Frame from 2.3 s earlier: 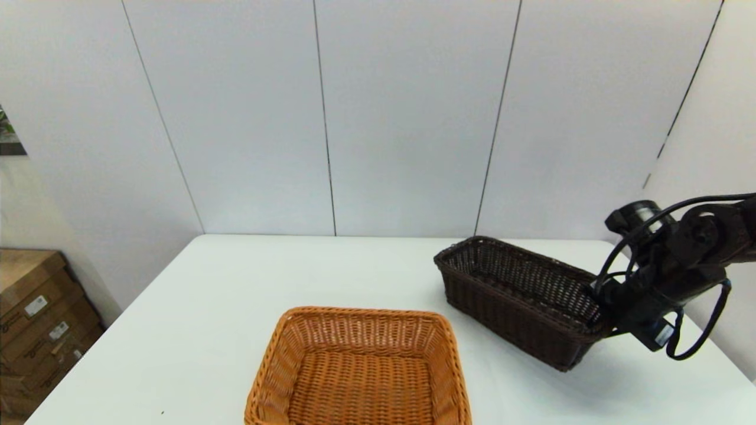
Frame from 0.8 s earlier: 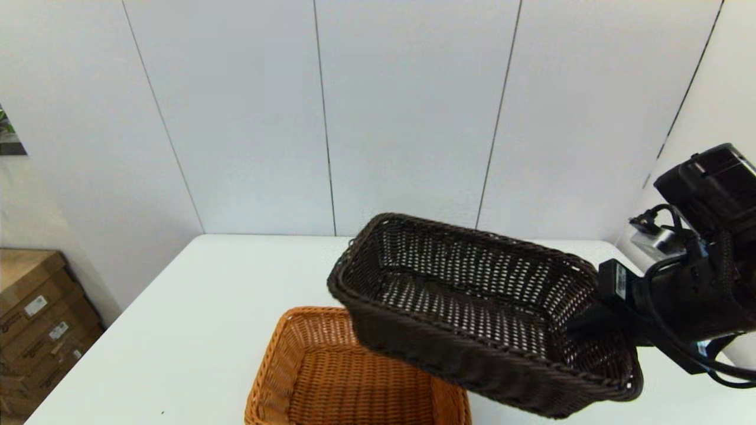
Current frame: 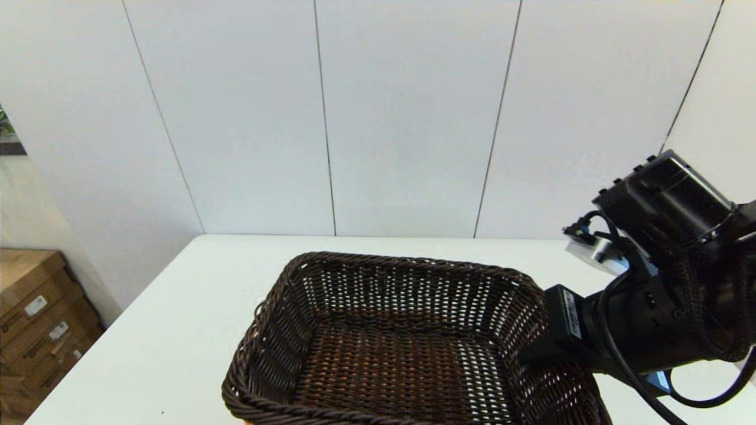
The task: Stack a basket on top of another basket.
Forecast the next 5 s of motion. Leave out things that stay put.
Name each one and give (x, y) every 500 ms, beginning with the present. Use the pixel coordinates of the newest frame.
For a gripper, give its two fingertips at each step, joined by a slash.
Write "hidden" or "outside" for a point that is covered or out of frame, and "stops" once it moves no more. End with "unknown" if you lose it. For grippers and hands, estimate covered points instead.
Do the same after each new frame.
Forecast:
dark brown wicker basket: (411, 357) (382, 344) (332, 345) (299, 363) (307, 360) (323, 348) (342, 334) (351, 334) stops
robot's right gripper: (525, 358)/(535, 364) (489, 343)/(498, 348) (450, 350)/(459, 355) (416, 353)/(425, 357) (412, 356)/(421, 360) (422, 338)/(430, 341) (435, 327)/(442, 331) stops

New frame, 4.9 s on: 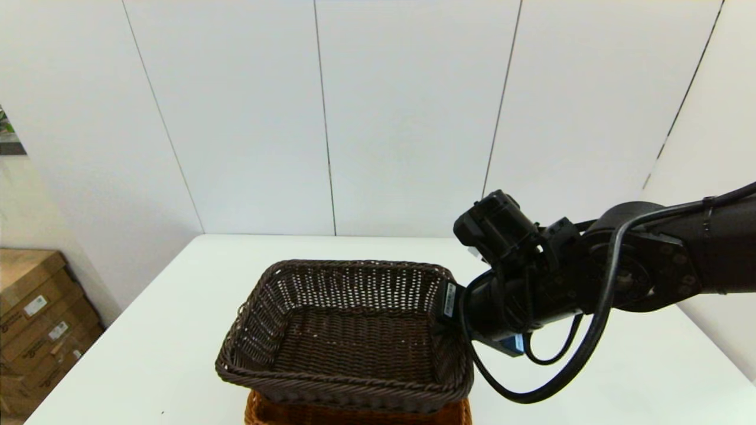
dark brown wicker basket: (350, 338) (349, 341) (347, 339) (350, 342) (353, 346) (354, 348) (355, 349) (357, 349) (360, 349) stops
robot's right gripper: (438, 331)/(446, 334) (437, 334)/(445, 338) (433, 334)/(441, 338) (434, 336)/(442, 339) (439, 343)/(447, 346) (438, 340)/(445, 344) (441, 345)/(448, 348) (441, 346)/(449, 349) (446, 346)/(454, 349) (447, 347)/(460, 353) (434, 342)/(475, 359)

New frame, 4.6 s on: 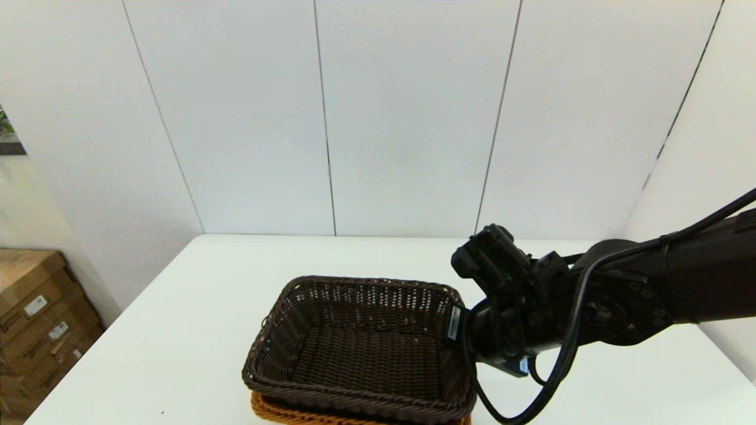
robot's right gripper: (444, 346)/(464, 355) (432, 341)/(476, 359) (430, 327)/(483, 349) (441, 309)/(500, 321) (458, 278)/(520, 286) (539, 269)/(610, 252) (644, 295)/(721, 260) (736, 300)/outside (739, 332)/outside (734, 404)/outside outside

